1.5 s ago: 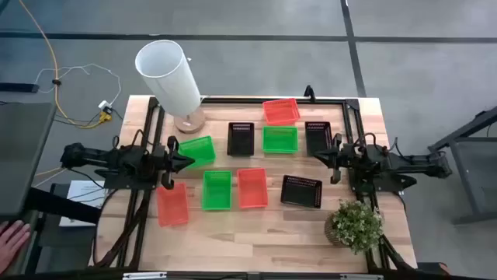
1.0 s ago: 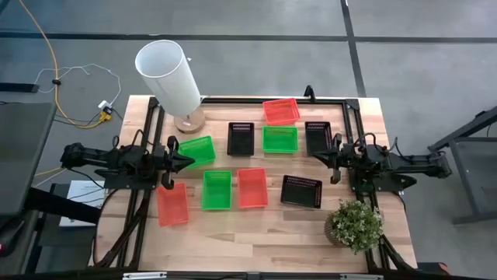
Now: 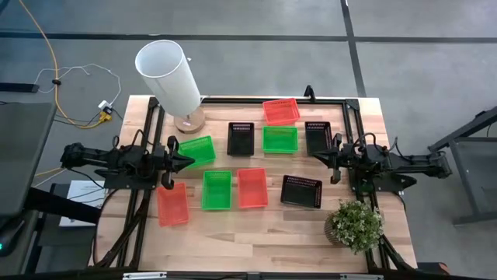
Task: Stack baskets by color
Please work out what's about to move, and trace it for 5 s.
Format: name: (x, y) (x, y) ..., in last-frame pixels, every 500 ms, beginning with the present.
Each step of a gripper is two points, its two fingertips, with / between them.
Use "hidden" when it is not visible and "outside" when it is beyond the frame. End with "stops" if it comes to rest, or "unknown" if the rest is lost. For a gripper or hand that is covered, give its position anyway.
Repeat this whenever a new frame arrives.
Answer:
robot's right gripper: (312, 155)/(312, 155) (312, 155)/(312, 155) (312, 155)/(312, 155) (316, 149)/(316, 149) (339, 130)/(339, 130) (319, 122)/(319, 122) (308, 126)/(313, 123) (327, 142)/(340, 140) (325, 138)/(337, 138) (325, 138)/(336, 139) (329, 142)/(331, 142)

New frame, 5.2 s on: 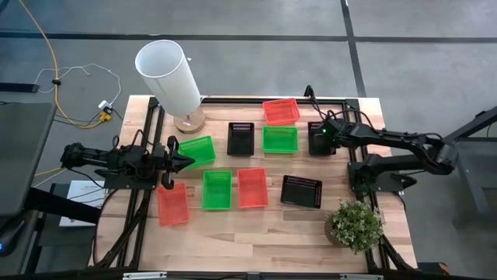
black plastic basket: (322, 138) (316, 150) (310, 161) (305, 172) (305, 180) (305, 189) (304, 194) stops
robot's right gripper: (331, 140)/(331, 140) (334, 117)/(334, 117) (320, 121)/(320, 121) (303, 174)/(303, 174) (299, 183)/(299, 183) (304, 182)/(304, 182) (302, 182)/(302, 182) (303, 182)/(303, 182) (301, 182)/(301, 182) (301, 183)/(303, 174) (306, 165)/(311, 153)

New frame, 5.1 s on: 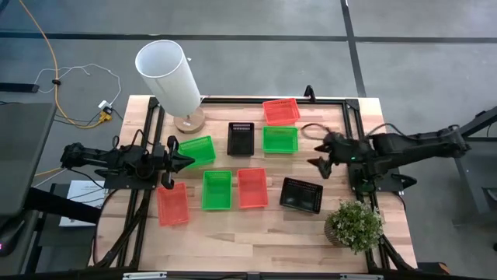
black plastic basket: (241, 139) (241, 139) (241, 139) (241, 139) (241, 139) (241, 139) (241, 139) (242, 141) (244, 144) (242, 135) (242, 128)
robot's left gripper: (194, 161)/(194, 161) (194, 159)/(194, 159) (191, 155)/(191, 155) (187, 144)/(186, 145) (193, 133)/(194, 142) (210, 136)/(214, 144) (226, 136)/(234, 140) (225, 143)/(233, 147) (231, 148)/(233, 149) (229, 124)/(229, 124) (225, 124)/(225, 124)
robot's right gripper: (308, 160)/(315, 151) (306, 151)/(307, 140) (307, 149)/(308, 139) (309, 147)/(309, 137) (308, 148)/(308, 146) (307, 150)/(307, 150) (306, 153)/(306, 153) (305, 153)/(305, 153) (305, 153)/(305, 153) (306, 151)/(306, 151) (308, 146)/(308, 146)

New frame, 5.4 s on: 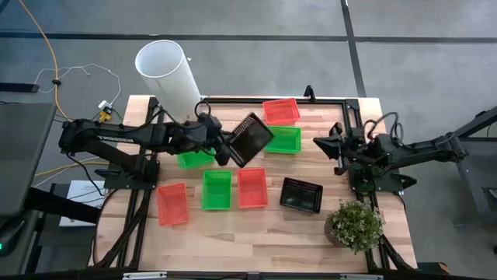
black plastic basket: (301, 195) (301, 195) (301, 195) (297, 197) (291, 199) (285, 201) stops
black plastic basket: (301, 195) (301, 195) (301, 195) (297, 197) (291, 199) (285, 201) stops
black plastic basket: (248, 140) (283, 181) (299, 195) (297, 198) (291, 200) (285, 201) stops
robot's left gripper: (235, 135)/(235, 135) (273, 170)/(273, 170) (295, 183)/(295, 183) (284, 180)/(284, 180) (281, 187)/(281, 187) (282, 183)/(280, 187) (283, 158)/(281, 170) (271, 142)/(271, 155) (229, 143)/(231, 154) (206, 145)/(207, 155) (197, 139)/(198, 149)
robot's right gripper: (315, 139)/(315, 139) (328, 125)/(328, 125) (328, 126)/(328, 126) (325, 127)/(325, 127) (323, 129)/(323, 129) (321, 130)/(321, 130) (321, 131)/(321, 131) (320, 135)/(320, 135) (319, 136)/(319, 136) (318, 142)/(318, 142) (316, 139)/(316, 139)

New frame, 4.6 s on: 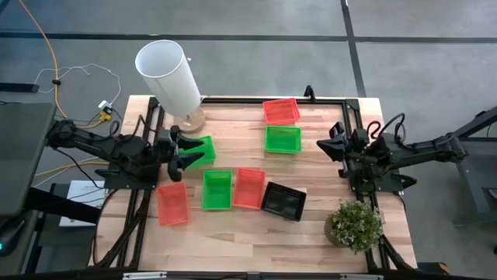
green plastic basket: (283, 139) (283, 139) (283, 139) (283, 139) (283, 139) (283, 139) (284, 135) (284, 134) (287, 135) (294, 129) (295, 129)
robot's left gripper: (203, 142)/(204, 152) (197, 139)/(198, 149) (197, 139)/(199, 150) (197, 138)/(198, 149) (197, 138)/(198, 148) (196, 136)/(198, 146) (196, 136)/(198, 146) (194, 133)/(196, 143) (200, 134)/(203, 142) (208, 139)/(208, 139) (205, 143)/(205, 143)
robot's right gripper: (317, 143)/(317, 143) (316, 138)/(316, 138) (305, 140)/(305, 138) (303, 139)/(313, 136) (297, 139)/(309, 138) (292, 143)/(301, 142) (300, 136)/(300, 136) (294, 131)/(294, 131) (297, 125)/(297, 125) (305, 120)/(305, 120) (305, 120)/(305, 120)

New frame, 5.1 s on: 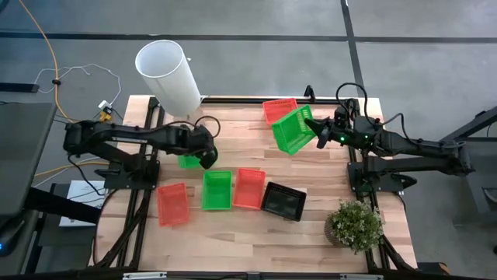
green plastic basket: (295, 129) (295, 130) (295, 130) (289, 132) (271, 136) (247, 143) (223, 150) (224, 151) (232, 151) (235, 153) (236, 154)
green plastic basket: (196, 152) (201, 153) (212, 157) (216, 156) (216, 156) (216, 156) (216, 156) (223, 155) (231, 153) (235, 154) (236, 155)
robot's left gripper: (205, 146)/(205, 146) (212, 153)/(212, 153) (232, 162)/(232, 162) (235, 137)/(235, 137) (190, 118)/(190, 118) stops
robot's right gripper: (305, 120)/(305, 120) (305, 121)/(305, 121) (305, 121)/(305, 121) (303, 122)/(303, 122) (272, 131)/(272, 131) (236, 147)/(236, 147) (232, 151)/(232, 151) (240, 149)/(240, 149) (248, 144)/(248, 144) (251, 146)/(251, 146) (257, 141)/(265, 134)

